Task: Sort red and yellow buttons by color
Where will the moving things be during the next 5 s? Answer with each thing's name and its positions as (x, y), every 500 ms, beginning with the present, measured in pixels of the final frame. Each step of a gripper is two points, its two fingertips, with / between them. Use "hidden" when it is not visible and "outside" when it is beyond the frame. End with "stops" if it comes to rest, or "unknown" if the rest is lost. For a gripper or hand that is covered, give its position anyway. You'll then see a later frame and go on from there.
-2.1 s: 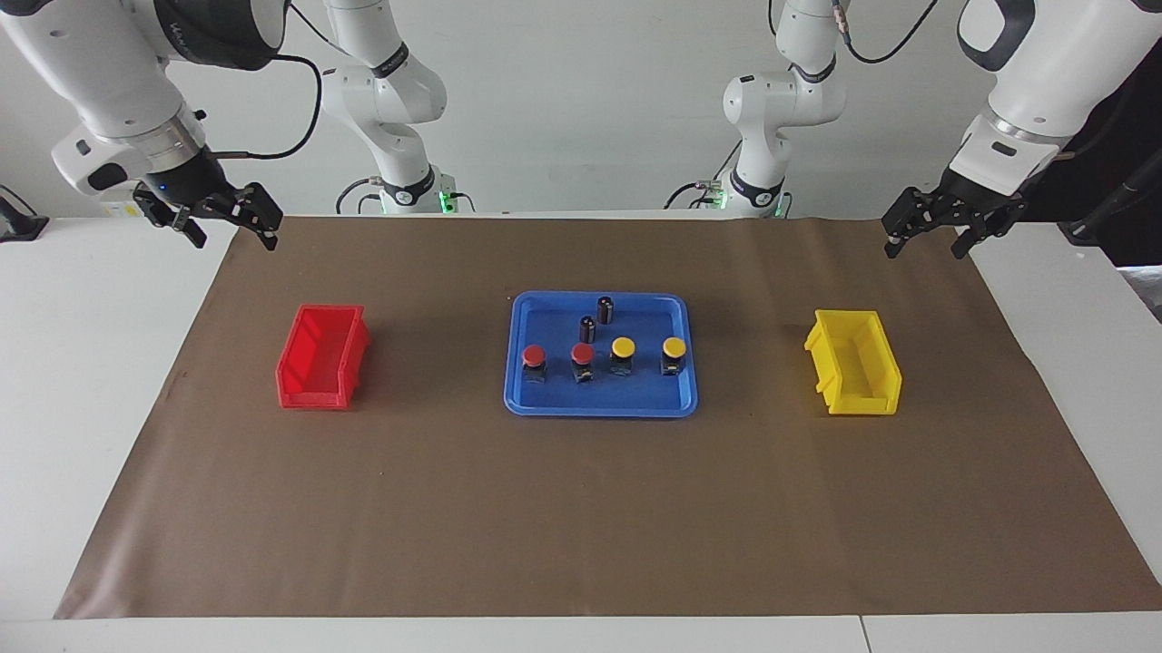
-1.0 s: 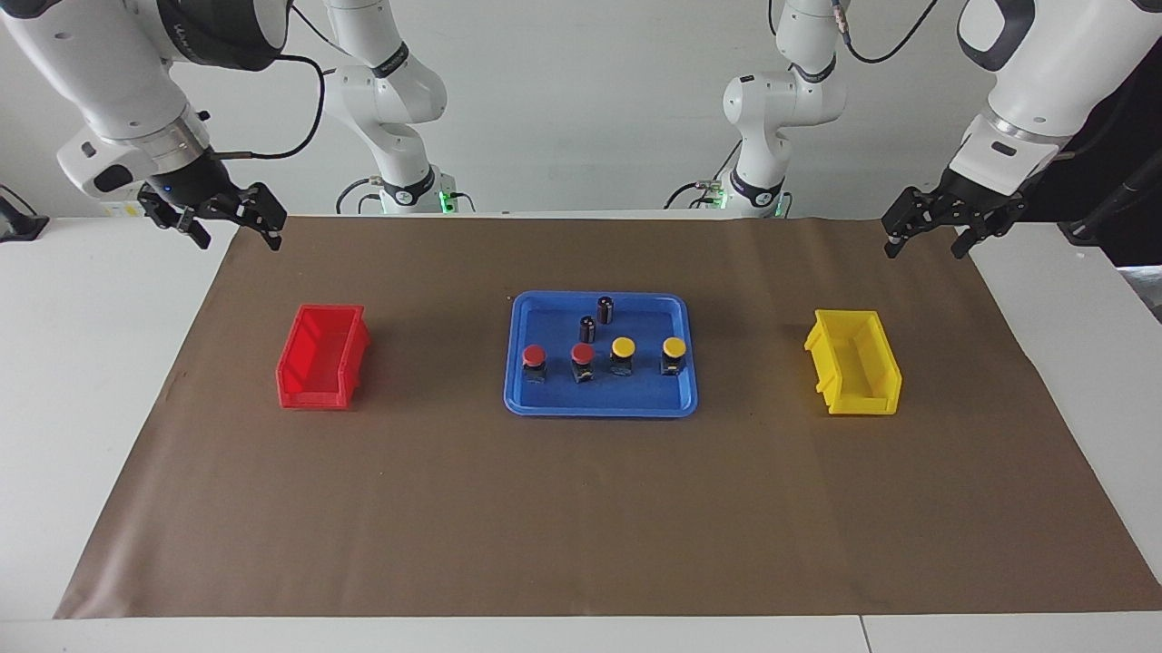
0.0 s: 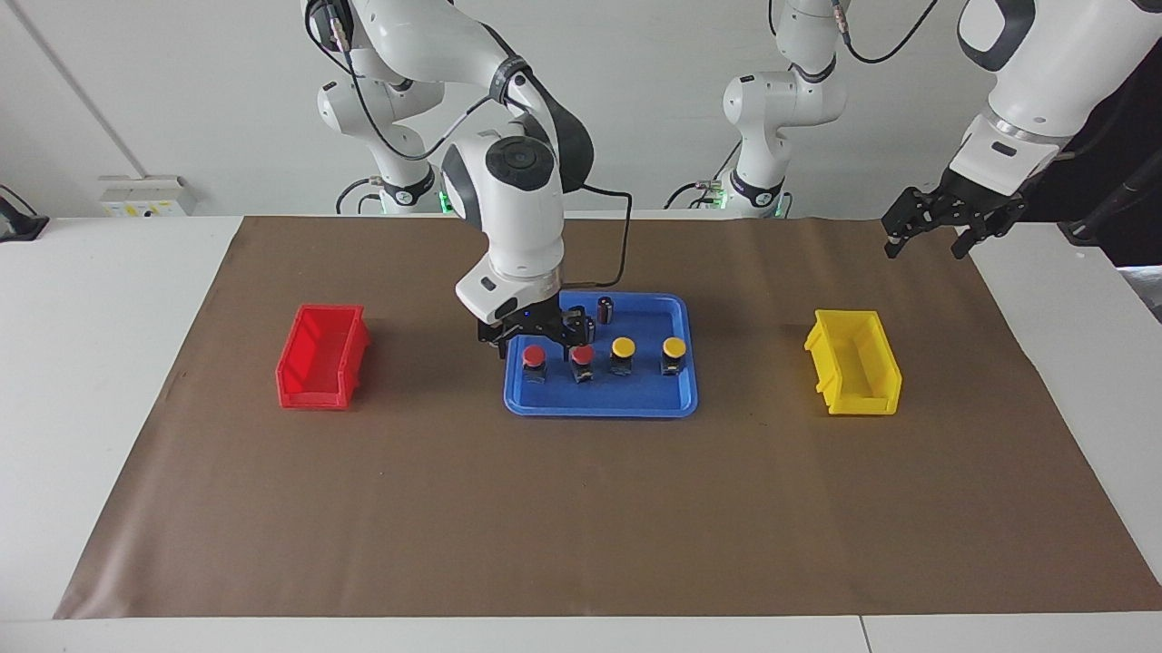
red button: (534, 363) (534, 363) (534, 363) (534, 363) (432, 344) (327, 324) (301, 329) (320, 326) (329, 330) stops
yellow button: (672, 355) (672, 355) (672, 355) (672, 355) (672, 355) (672, 355) (672, 355) (672, 355) (694, 345) (785, 344) (869, 354)
robot's left gripper: (894, 253)/(957, 253) (894, 253)/(956, 253) (886, 253)/(949, 254) (889, 254)/(951, 253) (868, 276)/(929, 274) (692, 330)/(738, 327) (662, 354)/(698, 352) (659, 352)/(693, 349) (667, 347)/(689, 345) (807, 345)/(832, 343) (870, 349)/(893, 347)
robot's right gripper: (505, 356)/(563, 359) (501, 356)/(548, 358) (511, 360)/(551, 361) (516, 364)/(546, 364) (507, 354)/(530, 354) (311, 314)/(337, 312) (279, 330)/(304, 327) (308, 324)/(331, 321) (315, 332)/(338, 329) (309, 334)/(342, 329) (297, 314)/(341, 308)

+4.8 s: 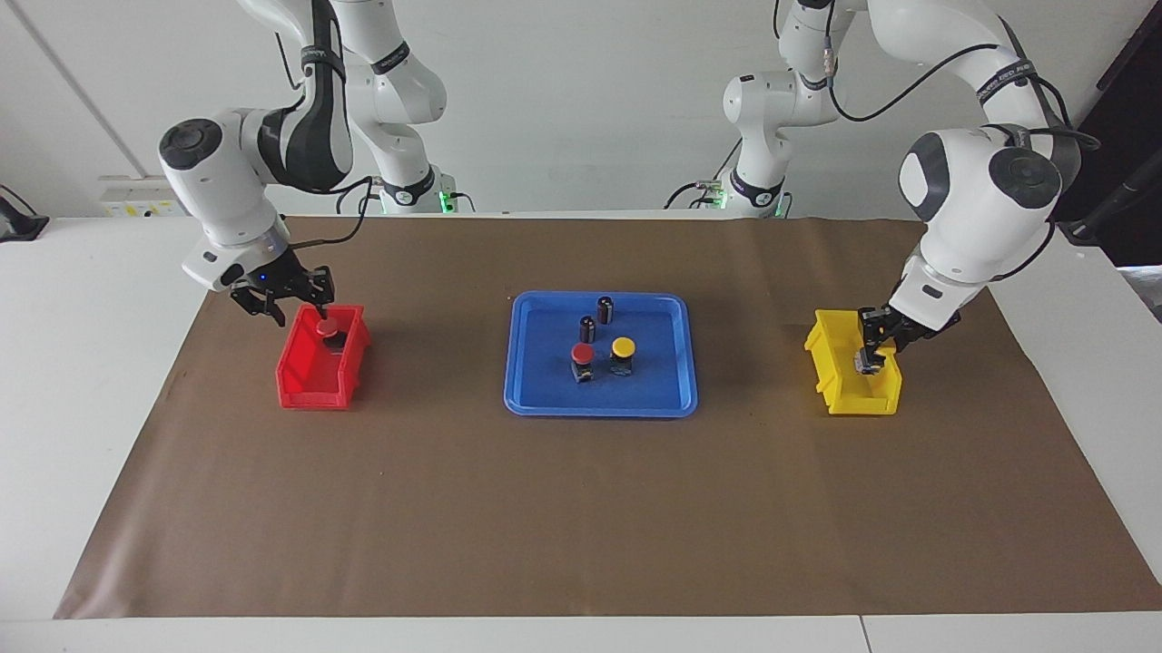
red button: (583, 363) (583, 363) (583, 363) (583, 363) (583, 363) (565, 356) (342, 340) (301, 353) (314, 361) (316, 370) (316, 372)
yellow button: (873, 355) (862, 351) (852, 349) (846, 343) stops
yellow button: (623, 355) (623, 355) (623, 355) (623, 355) (623, 355) (623, 355) (623, 355) (623, 355) (623, 355) (640, 357) (764, 345)
robot's left gripper: (872, 350)/(896, 348) (857, 345)/(879, 343) (846, 346)/(867, 345) (841, 338)/(862, 337) (841, 339)/(873, 337) (836, 338)/(880, 334) (668, 351)/(721, 346) (595, 343)/(643, 339) (605, 351)/(639, 348) (619, 356)/(640, 354) (788, 334)/(812, 332)
robot's right gripper: (284, 323)/(323, 317) (445, 313)/(489, 311) (562, 360)/(602, 360) (570, 358)/(606, 358) (566, 359)/(601, 359) (558, 354)/(581, 354) (305, 333)/(331, 332) (280, 349)/(305, 347) (302, 359)/(325, 356) (300, 363)/(327, 360) (226, 311)/(290, 305)

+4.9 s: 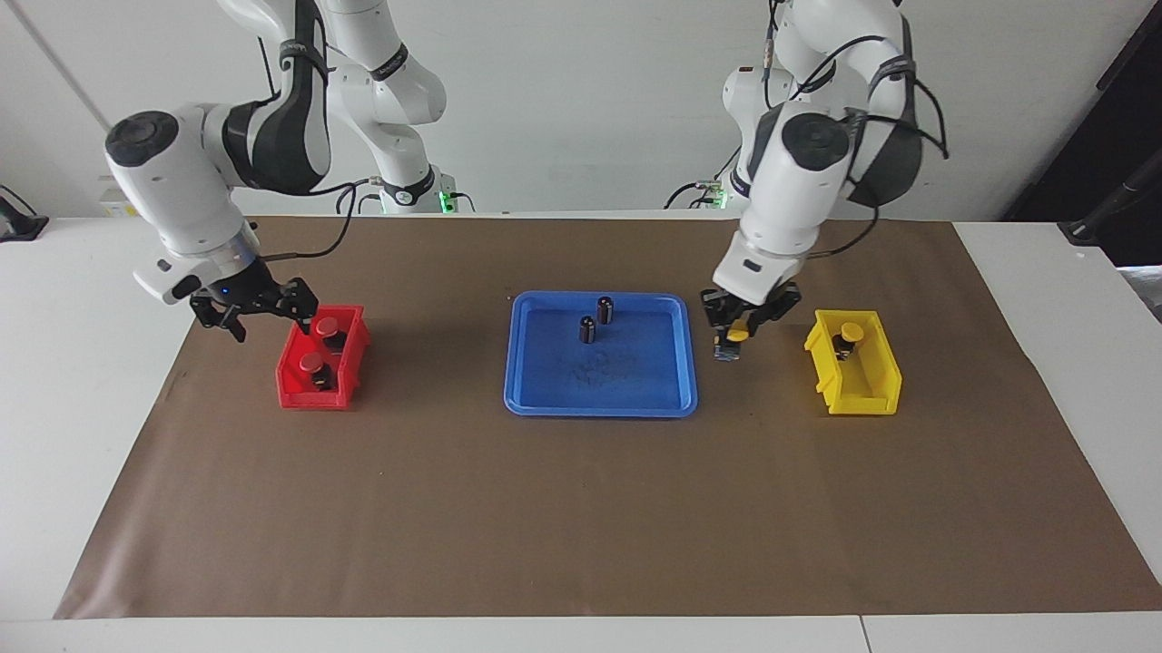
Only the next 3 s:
yellow button: (732, 341) (861, 356) (872, 366) (866, 372) stops
robot's left gripper: (721, 336)/(745, 334) (872, 348)/(896, 346) (871, 361)/(893, 359) (857, 369)/(878, 367) (858, 372)/(882, 369) (857, 371)/(896, 367) (883, 319)/(944, 321)
robot's right gripper: (246, 339)/(306, 334) (198, 237)/(266, 233) (195, 239)/(262, 236) (200, 241)/(267, 237) (198, 244)/(266, 241) (213, 241)/(280, 237) (238, 242)/(305, 236)

